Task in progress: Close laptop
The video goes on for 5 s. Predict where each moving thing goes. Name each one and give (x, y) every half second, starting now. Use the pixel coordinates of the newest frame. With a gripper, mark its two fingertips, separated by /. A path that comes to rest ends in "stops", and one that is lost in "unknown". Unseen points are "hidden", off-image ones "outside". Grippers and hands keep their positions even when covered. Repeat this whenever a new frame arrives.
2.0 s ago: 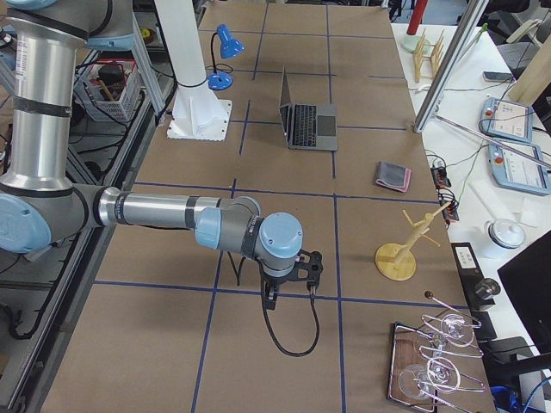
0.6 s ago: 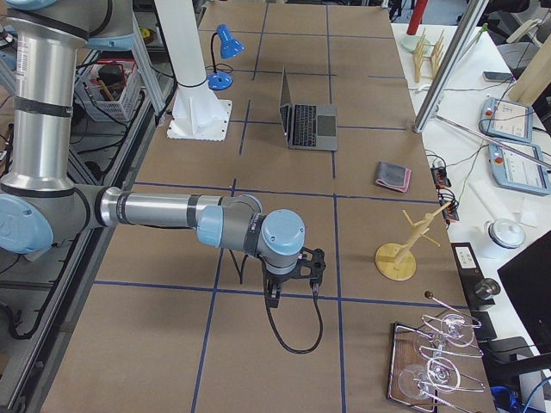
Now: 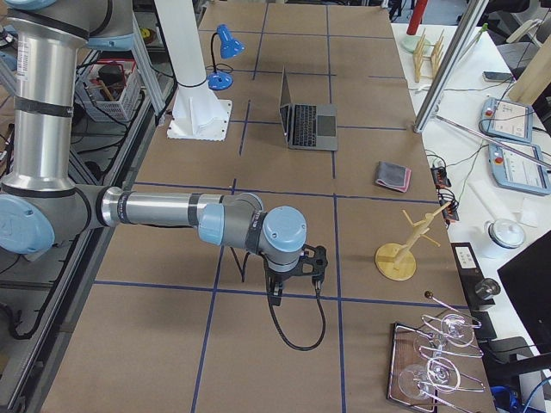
robot's left gripper: outside outside (314, 4)/(314, 11) (308, 27)/(309, 31) (301, 49)/(301, 50) (292, 60)/(292, 60) (281, 66)/(281, 66) (268, 79)/(268, 79) (267, 85)/(267, 85) (264, 89)/(264, 89) (265, 90)/(265, 90)
robot's right gripper: (280, 265)/(276, 296) (283, 260)/(280, 292) (289, 240)/(289, 271) (292, 219)/(293, 235) (286, 177)/(287, 187) (285, 147)/(285, 154) (273, 141)/(273, 141) (265, 136)/(265, 136) (263, 125)/(263, 125) (265, 119)/(265, 119) (266, 119)/(266, 119)

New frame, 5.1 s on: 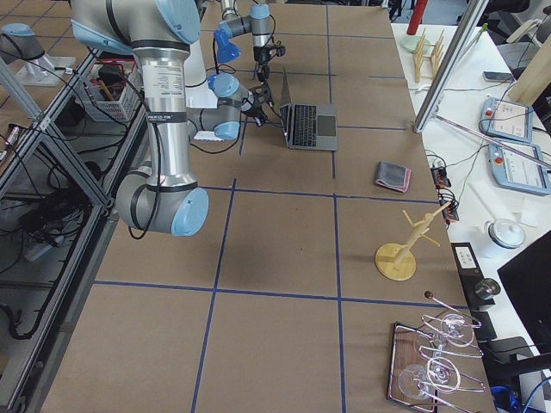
robot's left gripper: (265, 90)/(265, 90) (270, 88)/(270, 88) (276, 86)/(275, 86) (282, 83)/(282, 83) (292, 81)/(292, 81) (298, 82)/(298, 82) (299, 83)/(299, 83) (310, 88)/(310, 88) (318, 91)/(318, 91) (326, 95)/(326, 95) (330, 102)/(330, 102)
robot's right gripper: (266, 119)/(266, 119) (267, 115)/(267, 115) (271, 114)/(271, 114) (278, 111)/(278, 111) (285, 110)/(285, 110) (299, 107)/(299, 107) (314, 106)/(314, 106) (319, 110)/(319, 110) (323, 114)/(323, 114) (329, 117)/(329, 117) (330, 119)/(330, 119)

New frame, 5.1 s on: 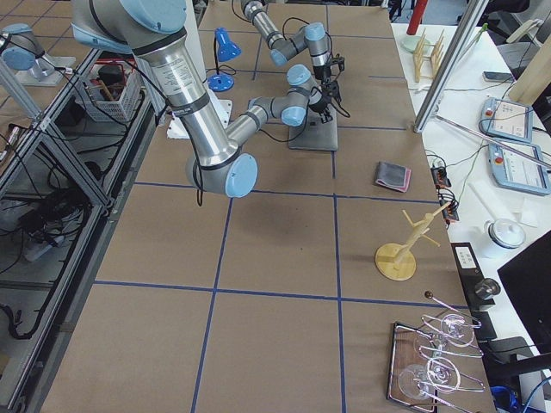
robot's left gripper: (330, 102)/(330, 102) (332, 107)/(332, 107) (332, 109)/(332, 109) (336, 106)/(336, 106) (337, 90)/(337, 93) (340, 56)/(341, 63) (327, 22)/(327, 30) outside/(319, 2) outside stops
robot's right gripper: (331, 119)/(331, 119) (334, 119)/(334, 119) (336, 119)/(336, 119) (337, 118)/(337, 118) (339, 116)/(339, 118) (335, 116)/(336, 130) (312, 144)/(316, 162) (303, 183)/(310, 205) (302, 213)/(310, 239) (294, 256)/(295, 286) (294, 283)/(293, 316)

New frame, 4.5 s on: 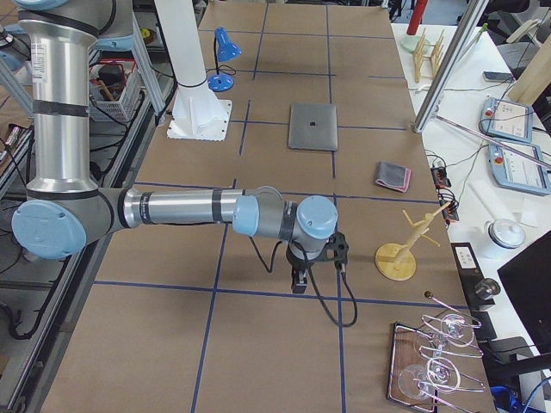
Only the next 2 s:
robot's right gripper: (294, 256)/(295, 286) (294, 283)/(293, 316) (298, 283)/(295, 315) stops

